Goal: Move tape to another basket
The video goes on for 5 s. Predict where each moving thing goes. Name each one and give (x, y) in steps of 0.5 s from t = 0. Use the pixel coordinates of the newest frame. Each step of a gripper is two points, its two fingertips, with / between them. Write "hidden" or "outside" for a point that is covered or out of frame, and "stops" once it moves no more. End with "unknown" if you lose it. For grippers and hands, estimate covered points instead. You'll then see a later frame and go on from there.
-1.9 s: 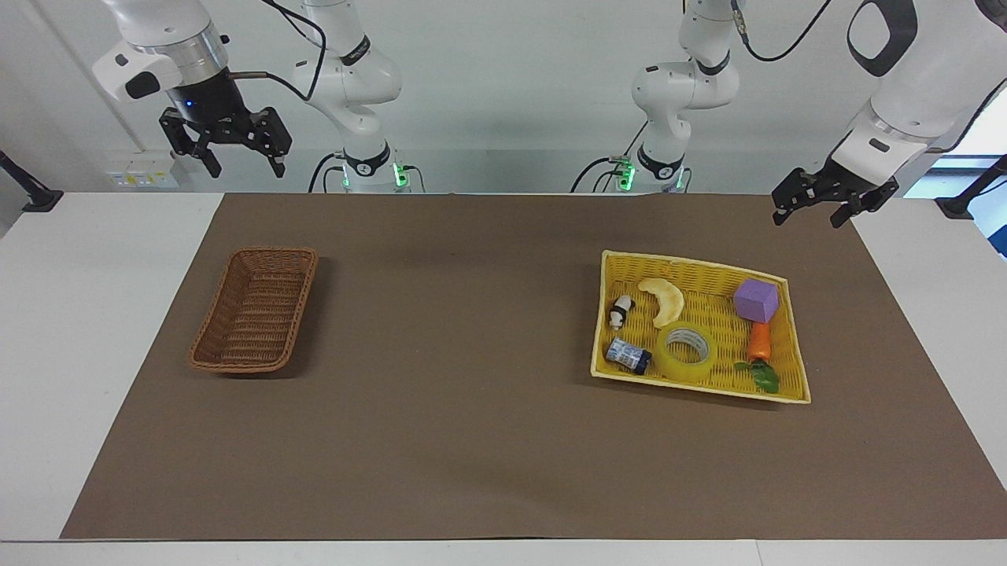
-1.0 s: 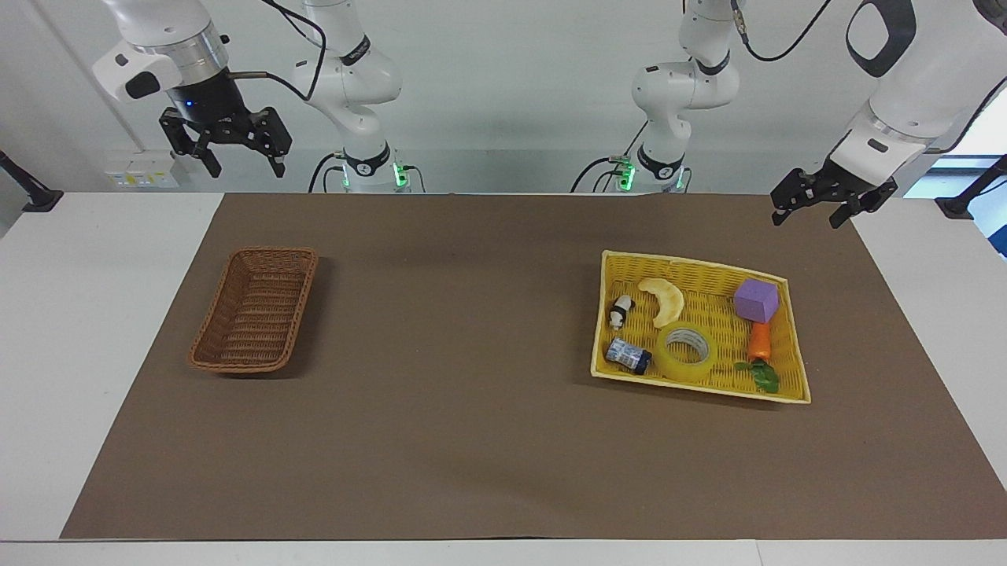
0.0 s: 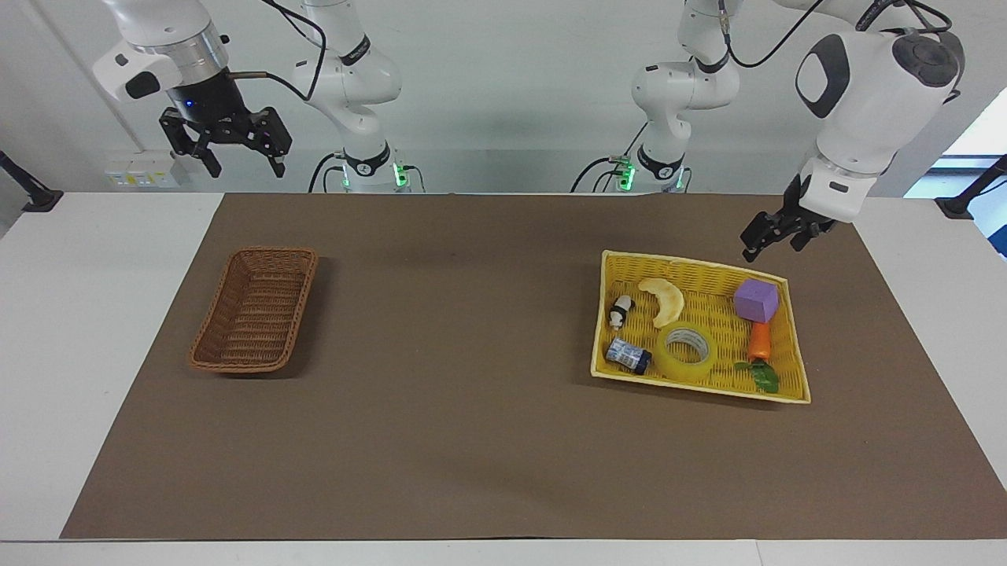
yellow tape roll: (684, 351) (684, 351) (684, 351) (680, 349) (675, 343) (684, 329) (688, 301) (654, 276) (582, 254) (509, 234) (488, 230)
robot's left gripper: (750, 259)/(794, 248) (720, 295)/(759, 282) (683, 337)/(715, 325) (680, 344)/(700, 336) (684, 347)/(692, 344) (696, 330)/(705, 327) (712, 297)/(722, 294) (672, 284)/(681, 284) (589, 260)/(598, 262) (517, 245)/(526, 247) (497, 241)/(506, 244)
robot's right gripper: (219, 173)/(279, 173) (219, 173)/(279, 173) (219, 173)/(279, 173) (219, 173)/(279, 173) (219, 173)/(279, 173) (219, 173)/(279, 173) (222, 172)/(281, 172) (250, 172)/(306, 172) (353, 207)/(402, 205) (445, 234)/(486, 235) (453, 245)/(494, 244)

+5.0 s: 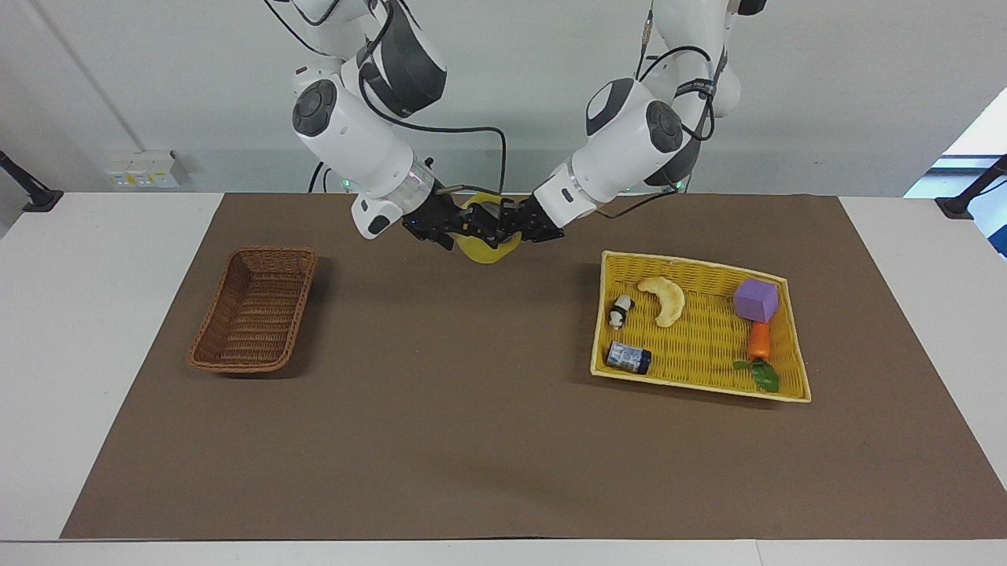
yellow tape roll: (488, 230) (483, 232) (476, 233) (468, 235) (431, 244) (318, 263) (252, 276) (258, 288) (260, 295) stops
robot's left gripper: (498, 241)/(507, 244) (493, 245)/(502, 248) (485, 243)/(494, 247) (493, 233)/(523, 246) (581, 260)/(611, 268) (675, 283)/(717, 284) (747, 258)/(802, 258) (773, 238)/(829, 236) stops
robot's right gripper: (453, 245)/(495, 244) (444, 239)/(485, 230) (461, 237)/(479, 233) (467, 238)/(467, 238) (441, 247)/(441, 247) (296, 270)/(296, 270) (251, 281)/(251, 281) (261, 295)/(261, 295) (259, 299)/(259, 299) (258, 304)/(262, 302) (248, 307)/(269, 299)

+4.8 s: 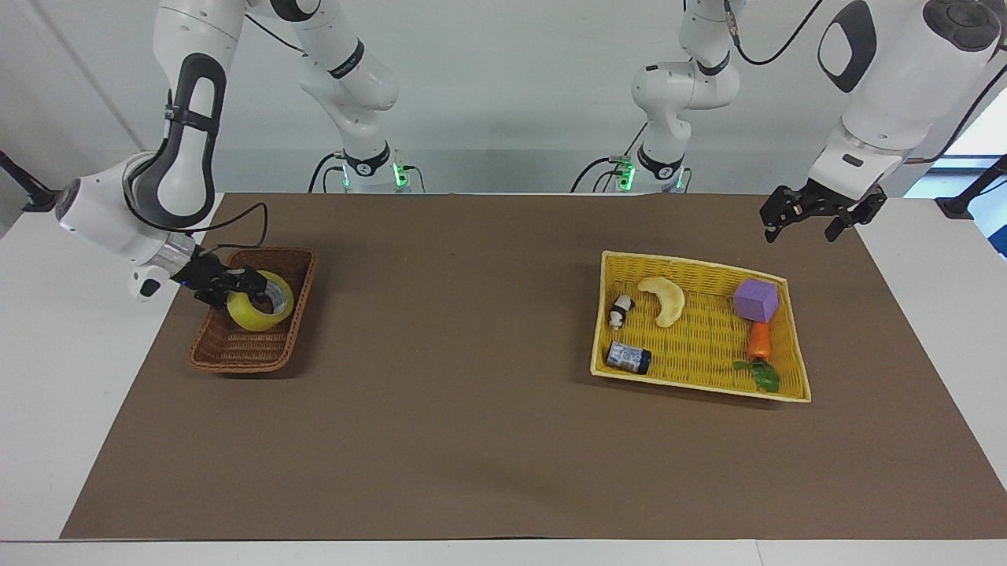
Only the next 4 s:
yellow tape roll: (260, 300) (258, 302) (258, 311) (247, 325) stops
robot's right gripper: (256, 306)/(266, 302) (240, 309)/(271, 297) (230, 321)/(267, 308) (210, 306)/(261, 300) (250, 233)/(302, 238) (219, 168)/(275, 176) (228, 155)/(283, 163) stops

